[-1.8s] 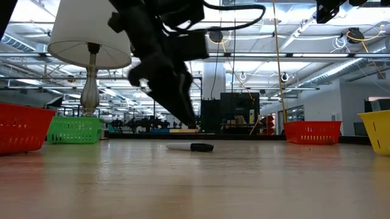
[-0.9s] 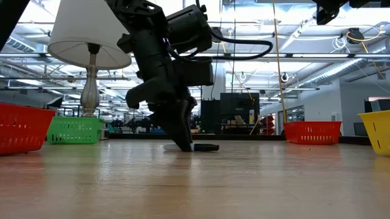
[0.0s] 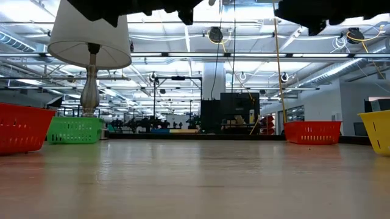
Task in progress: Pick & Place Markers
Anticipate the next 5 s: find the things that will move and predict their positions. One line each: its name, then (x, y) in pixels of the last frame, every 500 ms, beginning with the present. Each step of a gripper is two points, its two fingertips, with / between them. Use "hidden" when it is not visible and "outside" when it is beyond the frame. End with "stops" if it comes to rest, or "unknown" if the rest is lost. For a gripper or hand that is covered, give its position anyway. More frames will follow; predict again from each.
robot's left gripper: outside outside outside outside outside outside outside outside outside (196, 34)/(196, 33) (194, 46)/(194, 46)
robot's right gripper: (279, 9)/(277, 15) outside/(227, 0) outside outside outside outside outside outside outside (318, 29)/(317, 29) (320, 55)/(320, 55)

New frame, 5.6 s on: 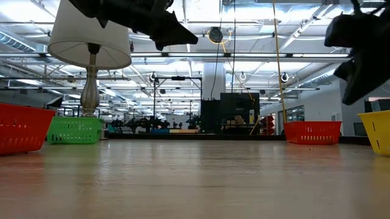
robot's left gripper: (196, 40)/(197, 40) (196, 41)/(197, 40) (196, 41)/(197, 40) (186, 34)/(186, 32) (147, 44)/(146, 43) (128, 52)/(127, 50) (126, 47)/(126, 45) (124, 43)/(124, 42) (124, 47)/(124, 46) (122, 49)/(122, 48) (122, 56)/(121, 55)
robot's right gripper: (343, 101)/(343, 101) (387, 90)/(387, 90) outside outside (333, 5)/(333, 5) (291, 36)/(291, 36) (273, 37)/(273, 37) (287, 55)/(287, 55) (296, 49)/(296, 49) (293, 69)/(293, 69) (293, 59)/(293, 59)

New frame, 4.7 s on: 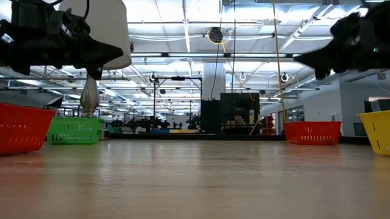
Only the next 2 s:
robot's left gripper: (122, 51)/(122, 49) (122, 54)/(122, 52) (122, 54)/(122, 53) (117, 51)/(116, 50) (118, 57)/(117, 56)
robot's right gripper: (294, 60)/(294, 60) (292, 63)/(292, 63) (290, 69)/(290, 69) (296, 60)/(296, 60) (294, 67)/(294, 67)

